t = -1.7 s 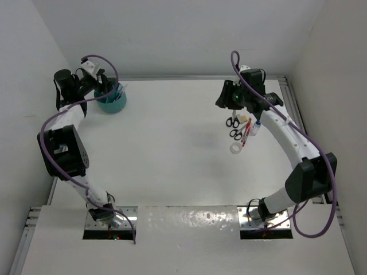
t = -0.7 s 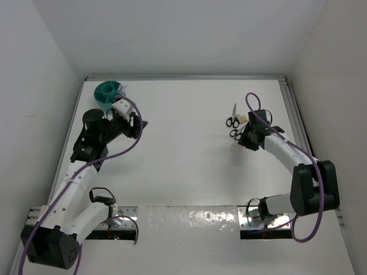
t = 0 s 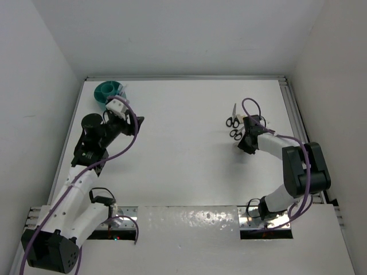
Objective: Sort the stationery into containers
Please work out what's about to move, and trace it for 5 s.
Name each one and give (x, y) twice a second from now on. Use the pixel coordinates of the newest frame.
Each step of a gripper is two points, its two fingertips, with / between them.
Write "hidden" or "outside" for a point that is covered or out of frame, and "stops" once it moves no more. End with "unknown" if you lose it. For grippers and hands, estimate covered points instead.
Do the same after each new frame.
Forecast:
clear tape roll: (239, 147) (228, 142) (188, 126) (167, 126) (165, 129) hidden hidden hidden hidden (102, 99) (103, 99)
robot's left gripper: (130, 110)/(143, 117) (138, 113)/(150, 121) (156, 124)/(165, 137) (160, 123)/(169, 133) (164, 125)/(167, 127) (143, 110)/(147, 111) (89, 80)/(93, 78) (87, 93)/(91, 91) (92, 96)/(96, 94) (96, 98)/(100, 96) (93, 98)/(102, 93)
robot's right gripper: (242, 148)/(245, 150) (237, 147)/(238, 148) (188, 119)/(189, 119) (170, 125)/(171, 124) (169, 125)/(170, 125) (173, 124)/(183, 119) (186, 115)/(196, 112) (190, 115)/(200, 113) (191, 118)/(200, 116) stops

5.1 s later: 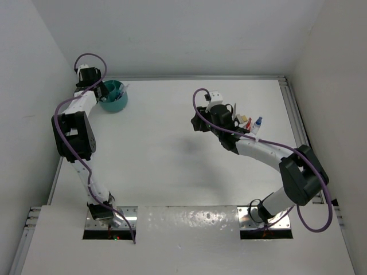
red pen with clear cap: (247, 135) (247, 135) (247, 135) (247, 135) (245, 134) (243, 138) (239, 142) (223, 131) (190, 108) (180, 109) (160, 97)
robot's left gripper: (92, 98)/(102, 93) (87, 81)/(94, 78) (101, 82)/(108, 80) (108, 93)/(115, 91) (108, 91)/(115, 89) (108, 88)/(115, 86) (122, 87)/(129, 86) (144, 90)/(154, 91) (181, 101)/(189, 104) (186, 101)/(188, 102) (155, 83)/(157, 83)
robot's right gripper: (193, 120)/(202, 118) (224, 122)/(229, 122) (246, 139)/(250, 140) (246, 139)/(250, 140) (244, 138)/(247, 139) (244, 140)/(245, 141) (241, 148)/(241, 148) (228, 139)/(229, 139) (192, 115)/(192, 114) (185, 117)/(185, 117) (178, 120)/(191, 114)

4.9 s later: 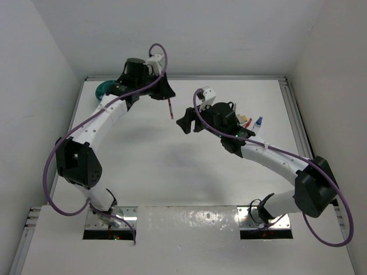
red pen with clear cap: (169, 101) (112, 79) hidden hidden (116, 91) stops
robot's left gripper: (172, 93)/(174, 93) (113, 68)/(116, 69) (118, 75)/(120, 77) (112, 80)/(119, 84) (106, 66)/(116, 70) (101, 69)/(112, 70) (103, 75)/(114, 76) (105, 74)/(115, 75) (105, 72)/(115, 72) (103, 71)/(113, 71) (104, 69)/(114, 69)
robot's right gripper: (178, 121)/(190, 115) (182, 120)/(194, 115) (186, 114)/(199, 111) (190, 115)/(204, 112) (225, 119)/(229, 120) (245, 128)/(249, 129) (242, 129)/(246, 130) (242, 131)/(246, 132) (241, 132)/(243, 132) (238, 134)/(241, 136) (238, 136)/(239, 136)

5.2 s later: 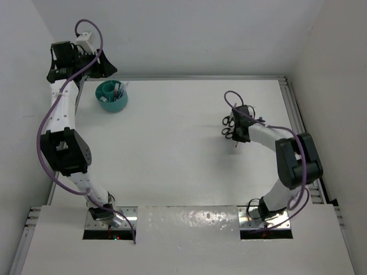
red pen with red grip: (240, 135) (195, 97) (169, 89) (165, 90) (150, 86) (128, 86) hidden hidden (122, 90) stops
robot's left gripper: (108, 69)/(117, 69) (147, 77)/(156, 80) (160, 87)/(169, 89) (166, 83)/(169, 83) (154, 80)/(156, 80) (116, 82)/(119, 83) (120, 79)/(122, 81) (121, 82)/(123, 83) (115, 81)/(122, 88) (114, 78)/(122, 83) (98, 76)/(102, 76)
robot's right gripper: (239, 139)/(239, 139) (196, 106)/(196, 106) (170, 96)/(170, 96) (167, 98)/(167, 98) (164, 107)/(175, 103) (175, 115)/(187, 112) (179, 114)/(191, 112) (181, 116)/(193, 113) (183, 114)/(196, 111) (202, 119)/(207, 118) (232, 118)/(251, 122)

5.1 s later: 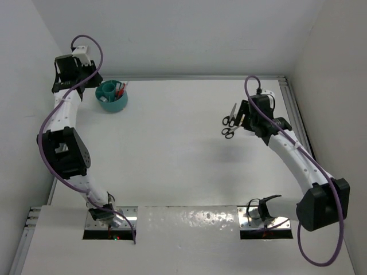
spray bottle with blue cap: (256, 127) hidden hidden (253, 122) (235, 117) (204, 109) (190, 102) hidden (190, 97) (189, 96) (189, 94)
robot's left gripper: (99, 78)/(103, 78) (102, 87)/(107, 86) (99, 88)/(104, 87) (100, 86)/(105, 85) (151, 87)/(157, 93) (181, 108)/(180, 122) (185, 106)/(185, 113) (189, 110)/(189, 116) (191, 109)/(191, 114) (193, 107)/(192, 112) (193, 106)/(192, 111)
robot's right gripper: (238, 121)/(254, 125) (247, 130)/(261, 135) (249, 123)/(259, 127) (251, 124)/(257, 125) (226, 99)/(232, 97) (187, 101)/(192, 98) (183, 100)/(188, 97) (181, 101)/(185, 98) (188, 104)/(197, 98) (187, 99)/(192, 96) (184, 97)/(189, 93)

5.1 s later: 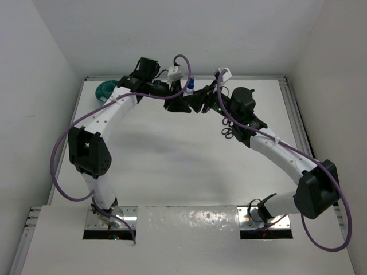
spray bottle with blue cap: (189, 93) (191, 99) (191, 104) (186, 108) (185, 109) (185, 108) (162, 95) (116, 70) (104, 67) (107, 74) (109, 78)
robot's left gripper: (193, 106)/(192, 111) (191, 104)/(190, 115) (172, 102)/(170, 114) (177, 99)/(176, 108) (184, 100)/(184, 109) (188, 102)/(188, 105) (176, 91)/(178, 94) (111, 57)/(116, 58) (108, 70)/(113, 71) (107, 69)/(111, 70) (103, 70)/(107, 71)
robot's right gripper: (184, 97)/(189, 93) (184, 98)/(188, 95) (187, 110)/(191, 106) (183, 113)/(187, 110) (182, 114)/(186, 110) (182, 112)/(186, 109) (180, 114)/(194, 102) (183, 111)/(200, 101) (184, 116)/(201, 107) (186, 116)/(203, 107) (187, 115)/(204, 105)

